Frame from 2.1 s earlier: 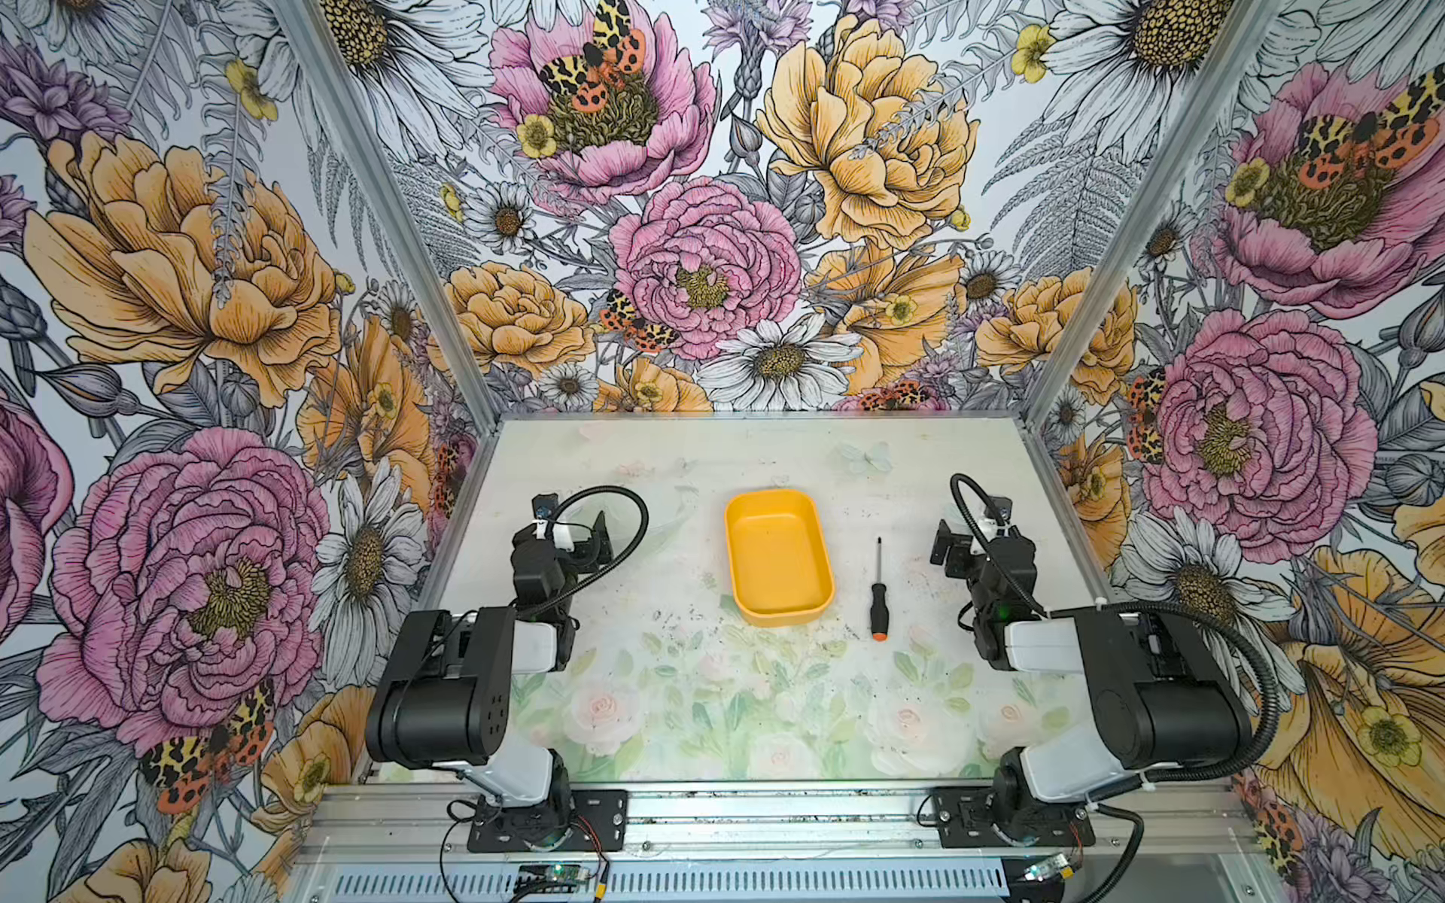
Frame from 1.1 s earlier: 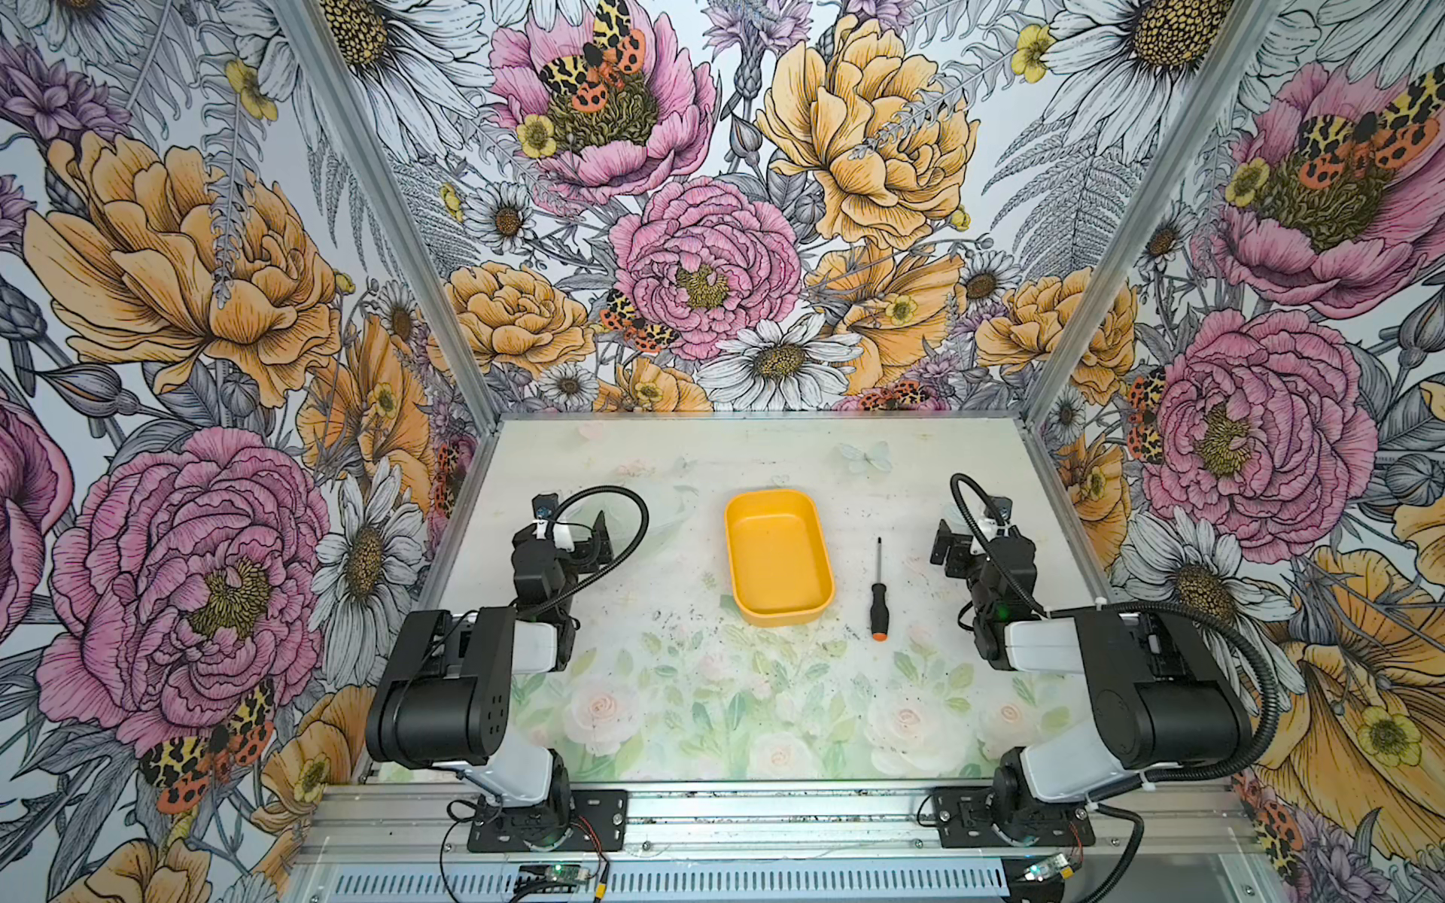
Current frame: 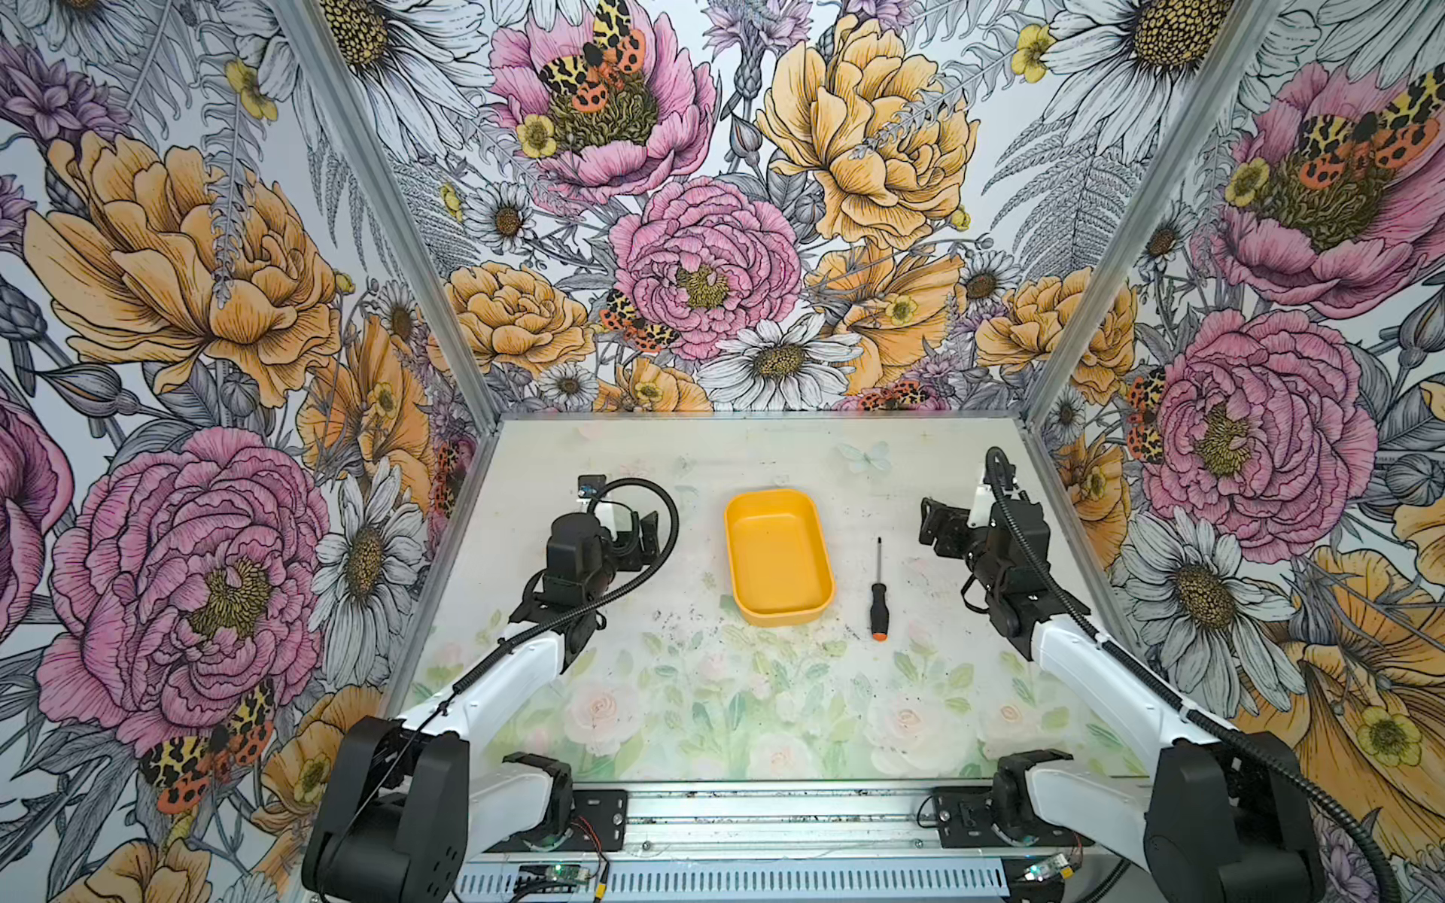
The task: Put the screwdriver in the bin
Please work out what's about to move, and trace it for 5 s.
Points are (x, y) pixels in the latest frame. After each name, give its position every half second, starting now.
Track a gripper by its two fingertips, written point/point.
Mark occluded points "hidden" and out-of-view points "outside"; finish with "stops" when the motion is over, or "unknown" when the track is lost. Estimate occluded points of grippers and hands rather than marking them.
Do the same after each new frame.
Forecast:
black and orange screwdriver: (878, 596) (878, 596) (878, 596) (878, 596) (876, 594) (881, 531) (846, 503) (790, 525) (786, 549) (784, 560) (786, 562)
left gripper: (625, 512)/(655, 515) (640, 536)/(665, 545) (652, 541)/(679, 550) (665, 537)/(692, 543) stops
right gripper: (923, 503)/(953, 506) (875, 575)/(905, 570) (861, 606)/(890, 599) (865, 614)/(889, 605) (869, 612)/(885, 605) (872, 555)/(889, 548) (837, 527)/(855, 520) (783, 545)/(801, 538) (779, 565)/(795, 558) (777, 577)/(793, 570) (776, 580)/(796, 573)

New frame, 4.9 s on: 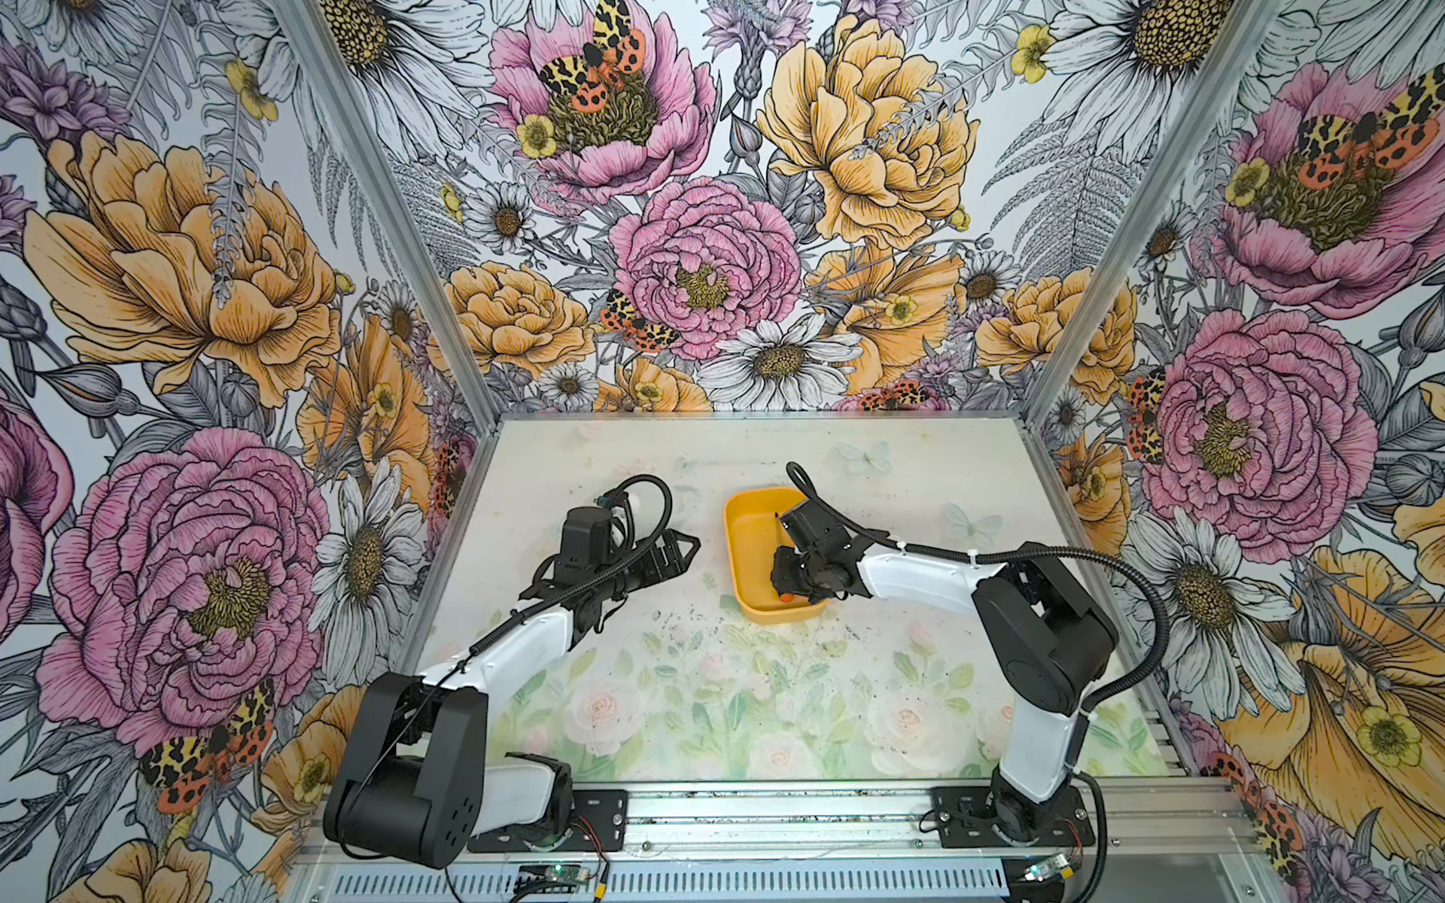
left gripper: (673, 531)/(702, 542) (673, 533)/(702, 544) (670, 533)/(697, 544) (649, 517)/(678, 523) (595, 509)/(631, 507) (558, 511)/(598, 507) (544, 512)/(586, 508) (556, 525)/(596, 521) (564, 517)/(602, 513) stops
right gripper: (777, 580)/(795, 573) (772, 580)/(802, 571) (777, 559)/(808, 550) (844, 515)/(876, 508) (917, 522)/(949, 520) (940, 533)/(974, 533) (940, 528)/(975, 530) stops

